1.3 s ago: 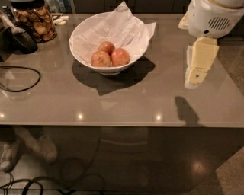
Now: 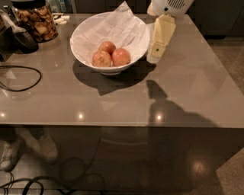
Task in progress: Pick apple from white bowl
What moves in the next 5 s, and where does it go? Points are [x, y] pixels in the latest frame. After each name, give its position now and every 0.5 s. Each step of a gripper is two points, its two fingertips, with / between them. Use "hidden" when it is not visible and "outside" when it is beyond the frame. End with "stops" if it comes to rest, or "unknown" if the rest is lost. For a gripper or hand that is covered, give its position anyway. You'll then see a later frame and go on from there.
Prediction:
robot gripper: [152, 61]/[150, 45] [140, 56]/[139, 41] [128, 51]/[128, 37] [120, 48]/[119, 35] [117, 49]/[117, 36] [116, 54]/[116, 41] [114, 56]/[114, 43] [114, 55]/[114, 42] [113, 55]/[114, 43] [113, 57]/[113, 44] [112, 59]/[113, 45]

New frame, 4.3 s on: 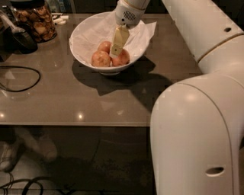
robot gripper: [113, 56]/[113, 44] [113, 58]/[113, 45] [112, 60]/[113, 47] [113, 62]/[113, 49] [114, 64]/[115, 51] [116, 66]/[116, 53] [118, 67]/[118, 54] [118, 66]/[118, 54] [117, 65]/[117, 54] [118, 63]/[118, 56] [118, 63]/[118, 57]

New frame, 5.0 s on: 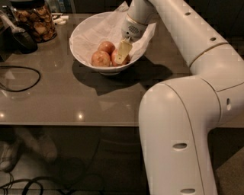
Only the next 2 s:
red apple: [120, 58] [120, 55] [119, 51] [118, 46] [116, 41]
robot gripper: [118, 63]/[118, 57] [118, 59]/[118, 54] [118, 55]/[118, 50] [116, 50]/[116, 45] [115, 46]/[115, 41]

